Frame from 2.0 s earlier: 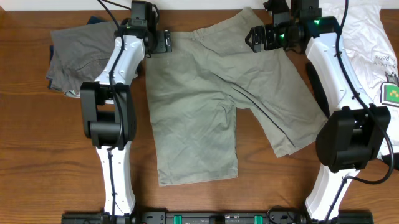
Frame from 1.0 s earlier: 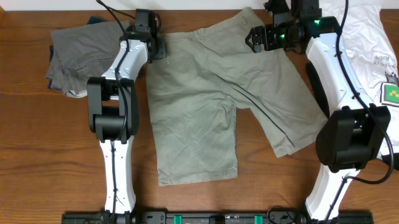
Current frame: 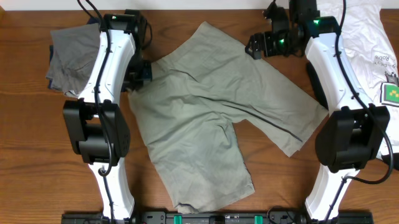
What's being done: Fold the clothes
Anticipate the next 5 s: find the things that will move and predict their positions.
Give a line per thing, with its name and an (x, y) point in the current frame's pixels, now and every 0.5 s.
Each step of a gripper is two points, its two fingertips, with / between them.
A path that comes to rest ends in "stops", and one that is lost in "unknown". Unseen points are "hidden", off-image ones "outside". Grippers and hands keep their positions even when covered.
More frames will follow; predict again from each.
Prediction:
olive green shorts: (216, 111) (204, 112) (198, 112) (197, 112) (204, 106) (215, 95) (227, 84) stops
robot's left gripper: (135, 89)/(135, 89) (101, 100)/(115, 99) (95, 92)/(113, 89) (73, 74)/(105, 62) (71, 73)/(107, 61) (73, 70)/(109, 58) (80, 72)/(114, 60) (85, 71)/(121, 66) (112, 100)/(142, 96) (128, 109)/(148, 99) (131, 109)/(144, 99)
robot's right gripper: (246, 51)/(271, 47) (239, 82)/(264, 81) (245, 90)/(245, 90) (245, 97)/(245, 97) (248, 87)/(249, 87) (243, 53)/(251, 53) (246, 36)/(267, 35) (256, 40)/(284, 43) (248, 64)/(278, 64) (252, 71)/(272, 74) (236, 83)/(256, 85)

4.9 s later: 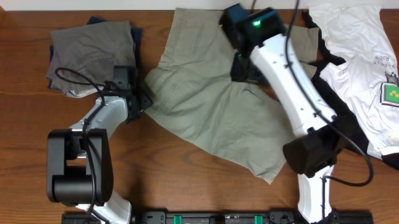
olive green shorts: (227, 84) (227, 84) (227, 84) (227, 84) (227, 84) (227, 84) (225, 83) (221, 78) (216, 83) (214, 91) (218, 88)
robot's left gripper: (131, 110)/(145, 100) (130, 109)/(144, 99) (130, 109)/(144, 99) (130, 109)/(144, 99) (130, 109)/(144, 99) (130, 109)/(144, 99) (137, 106)/(137, 106) (129, 108)/(129, 108) (121, 117)/(122, 116) (116, 118)/(117, 118) (121, 73)/(122, 72)
robot's right gripper: (243, 80)/(262, 83) (246, 91)/(272, 95) (257, 136)/(289, 132) (244, 162)/(270, 157) (256, 174)/(276, 178) (260, 179)/(274, 185) (263, 177)/(263, 177) (288, 153)/(288, 153) (316, 138)/(316, 138) (321, 122)/(321, 122) (309, 69)/(309, 69)

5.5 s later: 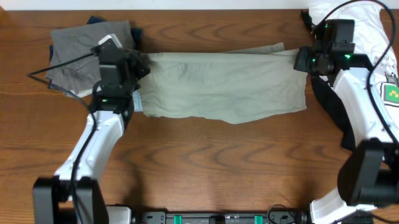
robot's left gripper: (135, 53)/(136, 52) (144, 49)/(145, 49) (134, 60)/(155, 48) (123, 74)/(150, 63) (135, 91)/(162, 87) (123, 104)/(149, 97) (126, 97)/(151, 91) (132, 95)/(155, 89) (137, 85)/(152, 81) (148, 84)/(149, 84) (144, 94)/(144, 94)
robot's right gripper: (301, 58)/(301, 58) (296, 56)/(296, 56) (284, 52)/(310, 59) (286, 59)/(314, 65) (282, 70)/(300, 73) (277, 75)/(277, 75) (279, 82)/(279, 82) (288, 80)/(288, 80) (288, 79)/(288, 79) (286, 78)/(286, 78) (278, 78)/(278, 78)

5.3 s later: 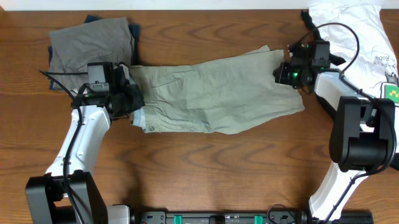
olive green shorts: (217, 94) (210, 100) (203, 101) (199, 100) (212, 95) (224, 92) (231, 92) stops
robot's left gripper: (141, 99)/(141, 98) (130, 94)/(131, 94) (127, 89)/(128, 89) (129, 81)/(129, 81) (165, 71)/(165, 71) (213, 62)/(213, 62) (236, 74)/(237, 74) (243, 76)/(243, 76) (237, 65)/(264, 77) (215, 68)/(241, 76) (205, 91)/(231, 100)
robot's right gripper: (274, 72)/(274, 72) (274, 76)/(274, 76) (268, 89)/(268, 89) (267, 101)/(267, 101) (267, 101)/(267, 101) (265, 101)/(265, 101) (265, 101)/(265, 101) (265, 89)/(265, 89) (307, 50)/(308, 50) (303, 65)/(306, 65) (296, 75)/(302, 77)

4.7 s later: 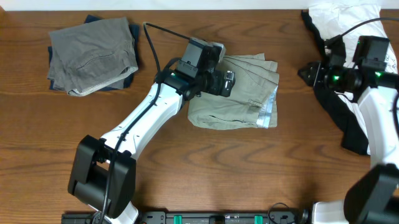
olive green shorts: (234, 92) (234, 92) (234, 92) (234, 92) (234, 92) (234, 92) (228, 87) (213, 82) (204, 78) stops
robot's left gripper: (208, 74)/(235, 82) (202, 95)/(228, 105) (192, 107)/(197, 110) (194, 113)/(194, 114) (202, 113)/(202, 113) (204, 114)/(204, 114) (195, 95)/(197, 97) (149, 63)/(163, 71) (195, 59)/(214, 79) (217, 83)/(230, 107) (221, 95)/(233, 119)
robot's right gripper: (298, 72)/(303, 73) (297, 75)/(303, 77) (298, 76)/(305, 77) (299, 76)/(307, 78) (300, 74)/(307, 76) stops

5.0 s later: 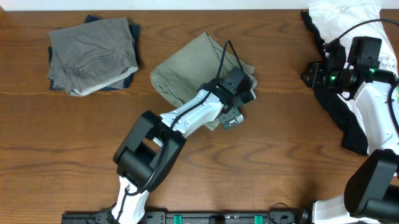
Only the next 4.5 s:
olive green shorts: (204, 78) (204, 77) (200, 73) (188, 65) (175, 42) (153, 16) (78, 7) (75, 11) (72, 14) (81, 25)
robot's left gripper: (221, 95)/(233, 119) (226, 95)/(233, 108) (221, 91)/(222, 92) (202, 60)/(203, 61) (172, 32)/(173, 33) outside outside outside outside (76, 12)/(77, 18)

